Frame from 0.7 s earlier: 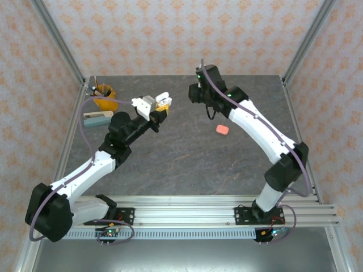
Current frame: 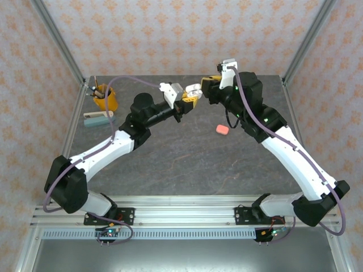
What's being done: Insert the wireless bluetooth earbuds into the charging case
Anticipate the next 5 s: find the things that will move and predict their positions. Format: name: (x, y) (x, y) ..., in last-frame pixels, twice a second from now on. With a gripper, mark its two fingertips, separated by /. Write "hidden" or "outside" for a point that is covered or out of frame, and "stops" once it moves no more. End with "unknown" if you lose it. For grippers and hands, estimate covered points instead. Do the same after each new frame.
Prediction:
white earbud charging case: (194, 91) (195, 91) (196, 90) (196, 90) (196, 89) (196, 89) (197, 89) (197, 91) (197, 97) (196, 103) (197, 113)
robot's left gripper: (194, 94)/(196, 97) (198, 92)/(200, 95) (198, 92)/(200, 95) (200, 93)/(202, 95) (199, 91)/(201, 94) (200, 91)/(202, 94) (200, 91)/(202, 93) (200, 91)/(202, 94) (199, 104)/(201, 107) (196, 105)/(198, 107) (197, 114)/(199, 115)
robot's right gripper: (204, 80)/(210, 78) (203, 81)/(209, 80) (204, 81)/(209, 80) (204, 81)/(209, 80) (203, 83)/(207, 82) (201, 83)/(208, 82) (201, 83)/(212, 81) (209, 66)/(223, 66) (192, 85)/(204, 84) (201, 98)/(210, 98) (229, 111)/(238, 115)

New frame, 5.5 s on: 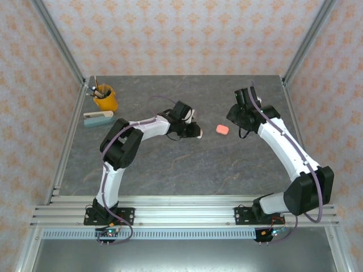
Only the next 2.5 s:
robot's left gripper: (197, 134)/(199, 134) (179, 130)/(196, 127) (126, 110)/(148, 113) (110, 133)/(130, 133) (111, 128)/(131, 127) (111, 127)/(131, 126)
robot's right gripper: (233, 115)/(242, 120) (233, 111)/(252, 121) (254, 119)/(275, 129) (257, 131)/(276, 140) (251, 125)/(269, 132) (248, 124)/(267, 130)

